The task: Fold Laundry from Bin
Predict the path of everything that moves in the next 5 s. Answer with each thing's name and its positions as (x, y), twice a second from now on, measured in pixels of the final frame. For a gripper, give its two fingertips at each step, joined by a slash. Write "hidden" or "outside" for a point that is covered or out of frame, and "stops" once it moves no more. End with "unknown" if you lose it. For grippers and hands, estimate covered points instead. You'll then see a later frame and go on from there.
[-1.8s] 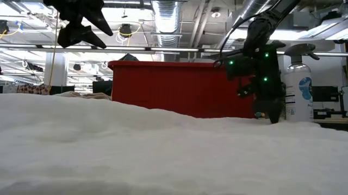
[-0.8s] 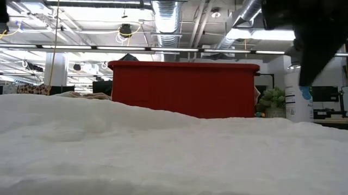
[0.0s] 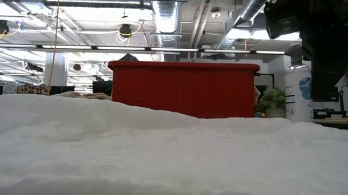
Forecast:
robot's left gripper: outside outside outside outside (49, 44)/(49, 44) (25, 119)/(26, 119) (91, 111)/(95, 103) (99, 123)/(108, 103) (68, 139)/(75, 117) (65, 126)/(65, 124) outside
robot's right gripper: (315, 100)/(315, 100) (333, 117)/(333, 117) outside outside outside outside outside outside outside outside outside

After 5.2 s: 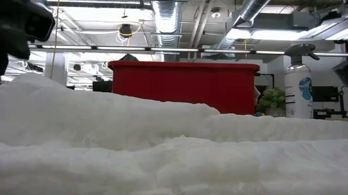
white lace garment: (163, 142) (163, 142) (163, 142) (163, 142) (162, 140) (160, 138) (158, 134) (155, 130) stops
robot's left gripper: (23, 56)/(24, 56) outside (10, 141)/outside (61, 131)/(49, 112) (42, 136)/(41, 135) outside outside outside outside/(17, 65) outside/(18, 82) (19, 122)/(31, 105)

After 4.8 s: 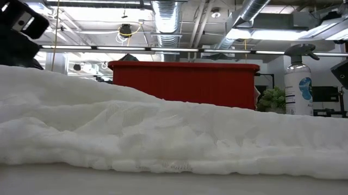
robot's left gripper: (14, 128)/(38, 95) (26, 93)/(27, 92) outside (9, 78)/(12, 72) outside outside outside outside/(7, 109) (22, 111)/(31, 100) (27, 108)/(36, 97) (21, 111)/(29, 100)

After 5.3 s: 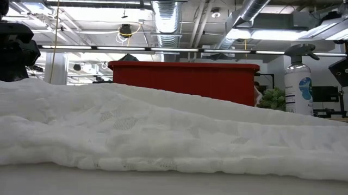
white lace garment: (159, 129) (159, 129) (159, 129) (159, 129) (159, 129) (159, 129) (160, 130) (162, 132) (164, 137) stops
robot's left gripper: (24, 110)/(32, 99) (27, 108)/(35, 97) (64, 103)/(73, 95) (83, 117)/(98, 108) (100, 121)/(115, 109) (130, 115)/(136, 109) (122, 93)/(122, 93) (123, 69)/(124, 69) (102, 80)/(107, 78) (73, 90)/(79, 84) (43, 118)/(54, 109)

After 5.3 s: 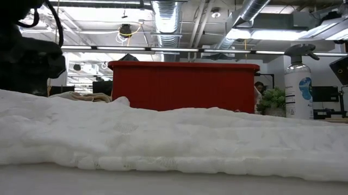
robot's left gripper: (30, 125)/(42, 115) outside/(4, 111) (22, 118)/(35, 107) (33, 126)/(47, 112) (38, 118)/(38, 118) (3, 108)/(3, 108) outside outside outside (47, 101)/(59, 95) (60, 115)/(74, 108)

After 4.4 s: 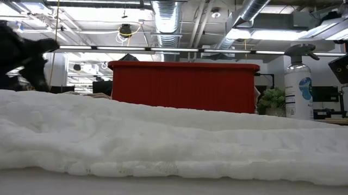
robot's left gripper: (39, 105)/(51, 99) (58, 111)/(71, 105) (65, 125)/(78, 118) (94, 107)/(94, 107) (88, 82)/(93, 81) (55, 101)/(62, 95) (64, 117)/(72, 110) (60, 136)/(60, 135) (25, 133)/(25, 133) (8, 125)/(8, 125) (70, 86)/(70, 86)

